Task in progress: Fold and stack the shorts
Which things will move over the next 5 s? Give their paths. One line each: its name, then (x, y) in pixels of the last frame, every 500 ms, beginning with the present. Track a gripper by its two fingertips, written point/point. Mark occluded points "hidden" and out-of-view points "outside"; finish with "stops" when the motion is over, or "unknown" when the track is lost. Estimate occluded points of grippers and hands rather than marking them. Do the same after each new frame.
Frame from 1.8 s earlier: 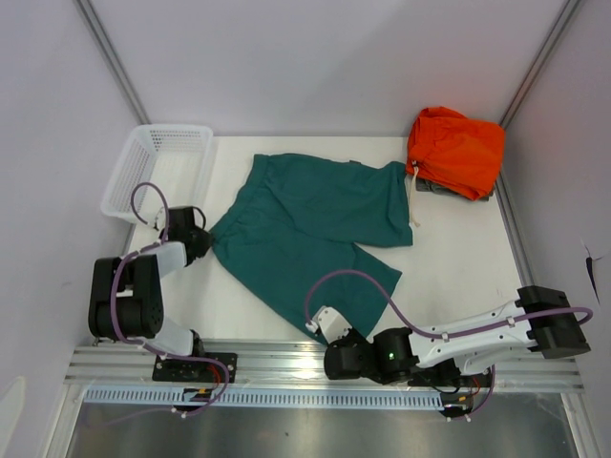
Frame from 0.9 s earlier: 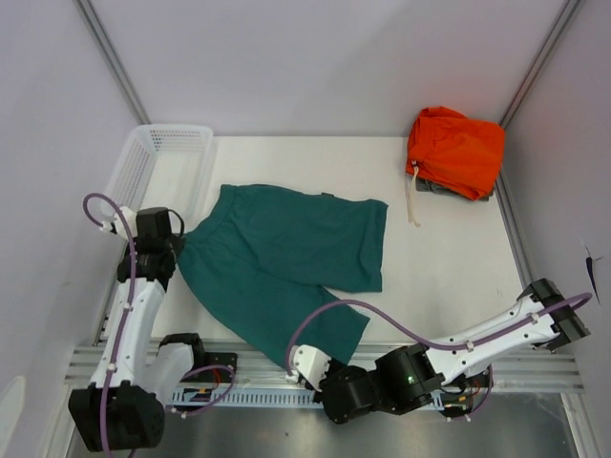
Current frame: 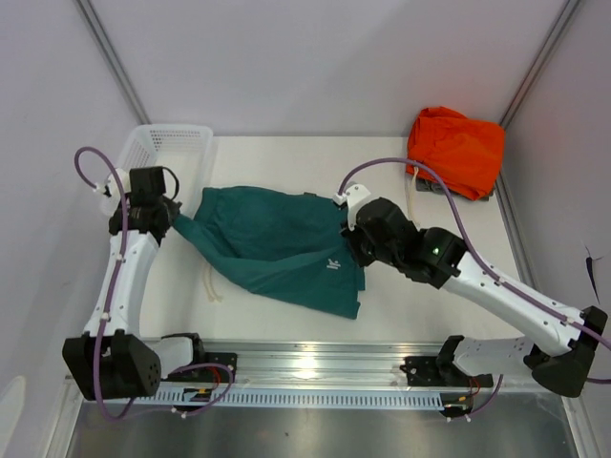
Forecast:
teal shorts: (282, 246) (284, 238) (284, 236) (286, 232) (288, 224) stops
robot's left gripper: (167, 214)/(168, 213) (172, 194)/(173, 194) (180, 189)/(180, 188) (189, 179)/(190, 179) (200, 167)/(201, 166) (203, 165)/(203, 164) (206, 163)/(206, 162) stops
robot's right gripper: (348, 246)/(348, 246) (360, 212)/(360, 212) (361, 197)/(361, 197) (367, 192)/(367, 192) (369, 187)/(369, 187) (362, 189)/(367, 188) (355, 186)/(375, 183) (312, 207)/(329, 201) (326, 242)/(345, 237) (358, 224)/(380, 229) (354, 231)/(372, 239)

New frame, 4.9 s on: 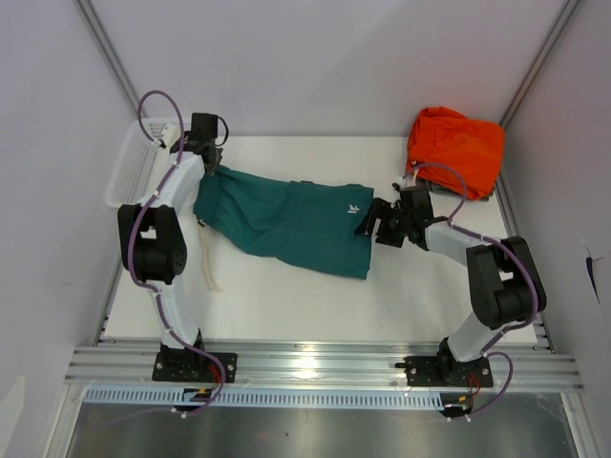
teal shorts: (290, 220) (290, 220) (290, 221) (310, 230) (315, 232) (316, 233) (316, 233) (316, 234) (317, 233) (321, 231) (322, 229)
robot's left gripper: (211, 164)/(211, 164) (210, 164)/(211, 163) (210, 163)/(210, 163) (231, 165)/(231, 164) (238, 168)/(244, 161) (229, 169)/(250, 149) (229, 177)/(251, 158) (231, 190)/(252, 172) (228, 195)/(249, 177) (224, 201)/(246, 183) (223, 207)/(244, 190)
robot's right gripper: (356, 232)/(375, 239) (348, 229)/(363, 238) (356, 241)/(356, 241) (381, 259)/(381, 259) (384, 265)/(384, 265) (382, 254)/(400, 262) (392, 226)/(409, 233) (394, 214)/(401, 217) (396, 212)/(396, 212) (410, 199)/(410, 199) (411, 196)/(412, 196)

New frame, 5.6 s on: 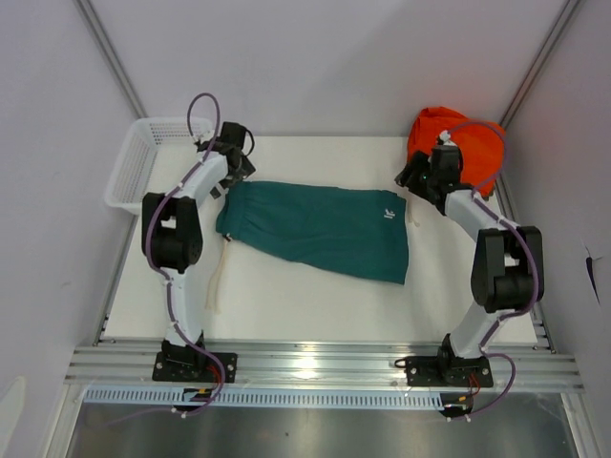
teal shorts: (322, 228) (322, 228) (322, 228) (322, 228) (322, 237) (327, 240) (328, 240) (330, 242) (327, 243) (318, 244) (311, 244)
robot's left gripper: (218, 194)/(242, 178) (213, 221)/(240, 206) (209, 232)/(236, 215) (205, 244)/(229, 226) (204, 253)/(229, 235) (225, 258)/(248, 243) (236, 252)/(257, 239) (244, 251)/(255, 242) (240, 245)/(242, 244) (227, 242)/(230, 241) (223, 230)/(225, 229)
robot's right gripper: (396, 179)/(412, 188) (326, 196)/(338, 197) (280, 215)/(284, 215) (269, 233)/(270, 233) (279, 250)/(280, 250) (288, 257)/(289, 256) (288, 257)/(289, 257) (289, 257)/(290, 257) (286, 260)/(287, 260) (281, 263)/(290, 260) (307, 240)/(311, 239)

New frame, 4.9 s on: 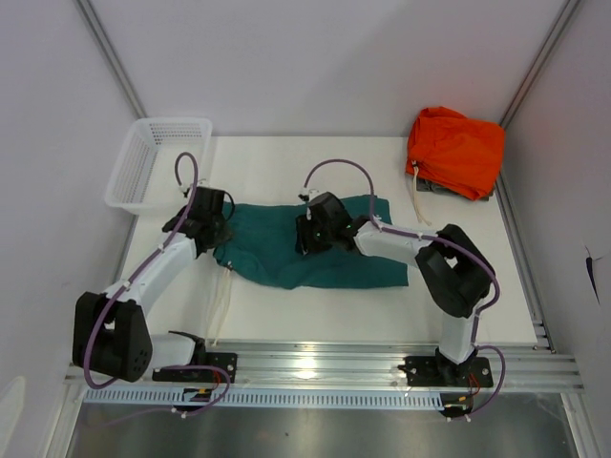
teal shorts: (312, 245) (306, 241) (302, 239) (297, 237) (288, 233) (292, 232) (292, 232) (293, 233) (293, 237) (277, 247) (273, 253)
robot's left gripper: (221, 237)/(224, 236) (222, 220)/(225, 219) (223, 220)/(226, 219) (226, 212)/(230, 212) (223, 208)/(227, 208) (220, 207)/(224, 206) (220, 207)/(224, 207) (225, 208)/(228, 208) (228, 207)/(232, 207) (229, 204)/(233, 205) (257, 216)/(260, 217)
robot's right gripper: (297, 249)/(307, 246) (308, 252)/(308, 252) (291, 232)/(291, 232) (279, 230)/(279, 230) (260, 232)/(260, 232) (278, 203)/(278, 203) (338, 226)/(351, 226) (352, 232)/(371, 232) (350, 245)/(356, 245) (318, 268)/(324, 267) (310, 275)/(317, 274)

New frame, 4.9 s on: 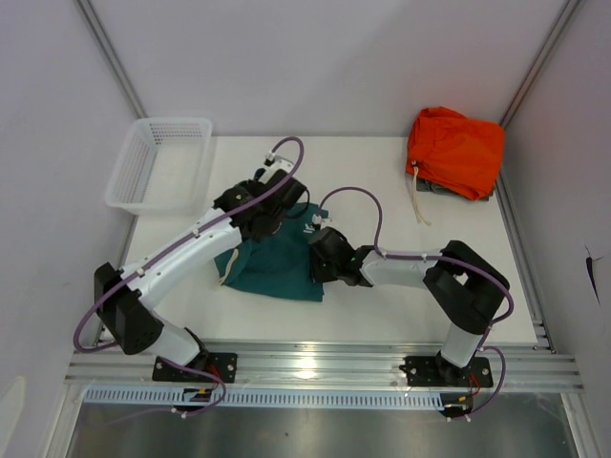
teal shorts: (274, 254) (269, 252) (269, 252) (268, 251) (268, 251) (268, 251) (270, 252) (270, 253) (270, 254) (283, 238) (324, 203)
robot's left gripper: (247, 210)/(250, 212) (269, 226)/(272, 227) (282, 236)/(288, 237) (283, 233)/(308, 234) (241, 225)/(274, 219) (257, 252)/(286, 248) (267, 265)/(294, 263) (278, 264)/(304, 265) (282, 265)/(307, 267) (281, 256)/(306, 259) (276, 258)/(302, 261)
robot's right gripper: (310, 275)/(318, 274) (307, 275)/(315, 274) (306, 274)/(313, 274) (305, 272)/(313, 273) (313, 270)/(340, 271) (304, 256)/(328, 260) (292, 243)/(309, 251) (291, 246)/(301, 250) (286, 250)/(289, 251) (307, 230)/(310, 230) (344, 198)/(347, 199)

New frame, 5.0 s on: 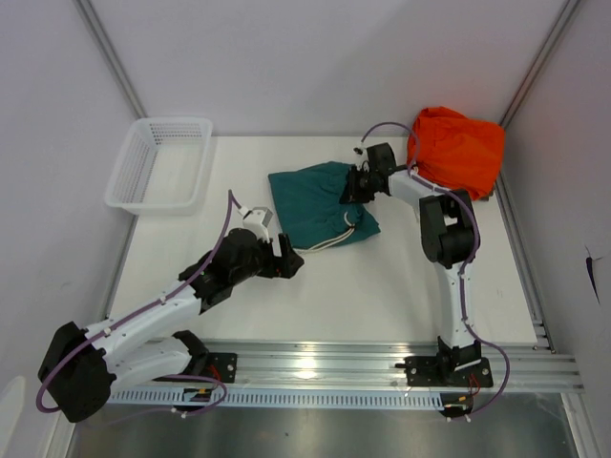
teal shorts: (322, 205) (344, 178) (368, 163) (384, 152) (405, 138) (424, 130) (450, 128) (452, 138) (460, 144) (459, 148) (459, 150)
robot's left gripper: (276, 257)/(302, 260) (277, 265)/(303, 269) (283, 271)/(309, 275) (289, 265)/(315, 269) (291, 261)/(317, 265) (293, 260)/(318, 264) (295, 261)/(321, 265) stops
robot's right gripper: (341, 203)/(345, 203) (361, 174)/(365, 174) (387, 151)/(391, 151) (397, 140)/(400, 141) (414, 119)/(417, 120) (437, 108)/(439, 110) (474, 106)/(476, 110) (475, 125)/(477, 128) (486, 138)/(489, 141) (479, 147)/(490, 159) (483, 142)/(503, 160)

